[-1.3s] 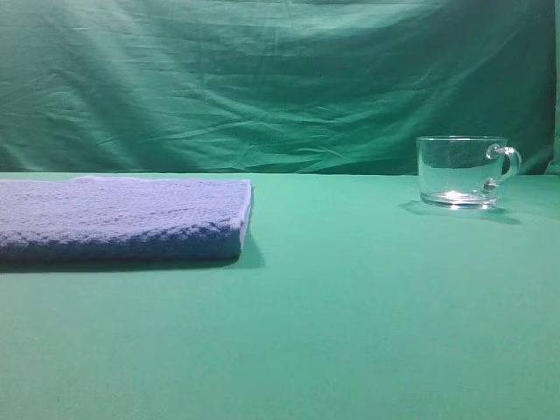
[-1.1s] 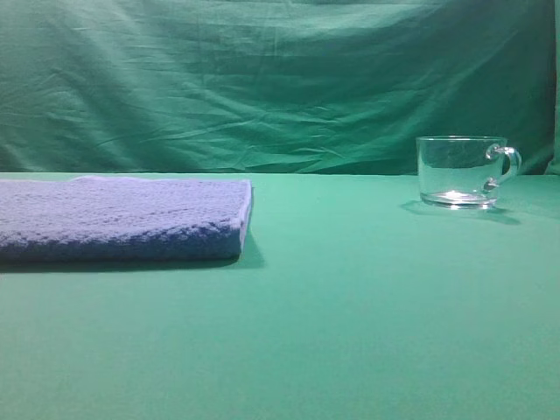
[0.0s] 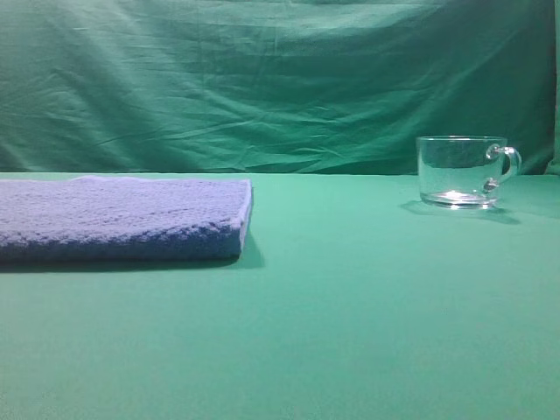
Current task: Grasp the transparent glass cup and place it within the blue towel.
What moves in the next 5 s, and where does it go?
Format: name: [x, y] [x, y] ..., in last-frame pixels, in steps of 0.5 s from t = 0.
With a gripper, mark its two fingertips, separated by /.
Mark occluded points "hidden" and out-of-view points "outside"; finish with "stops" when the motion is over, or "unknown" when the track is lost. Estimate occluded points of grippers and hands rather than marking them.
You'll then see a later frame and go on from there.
transparent glass cup: [465, 171] [465, 171] [465, 171] [465, 171] [465, 171] [465, 171] [461, 171] [458, 171] [439, 171] [293, 101] [120, 131]
black robot gripper: outside outside outside outside outside [505, 114]/[543, 118] [499, 142]/[529, 144] [491, 177]/[511, 176] [473, 181]/[491, 180] [325, 110]/[341, 108] [154, 135]/[171, 132]

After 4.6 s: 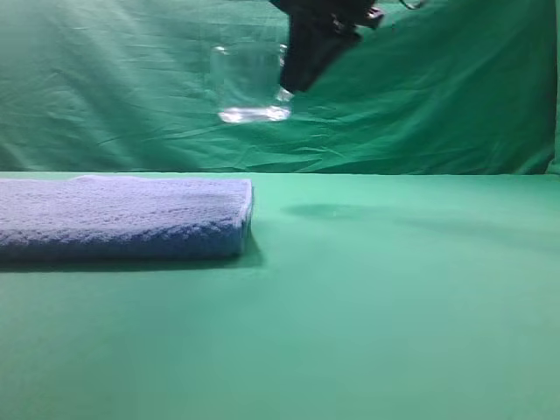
transparent glass cup: [255, 83] [86, 144] [15, 170] stops
black robot gripper: [288, 91]/[303, 89] [120, 146]/[139, 143] [37, 183]/[68, 176] [18, 46]/[80, 54] outside outside outside outside outside outside outside

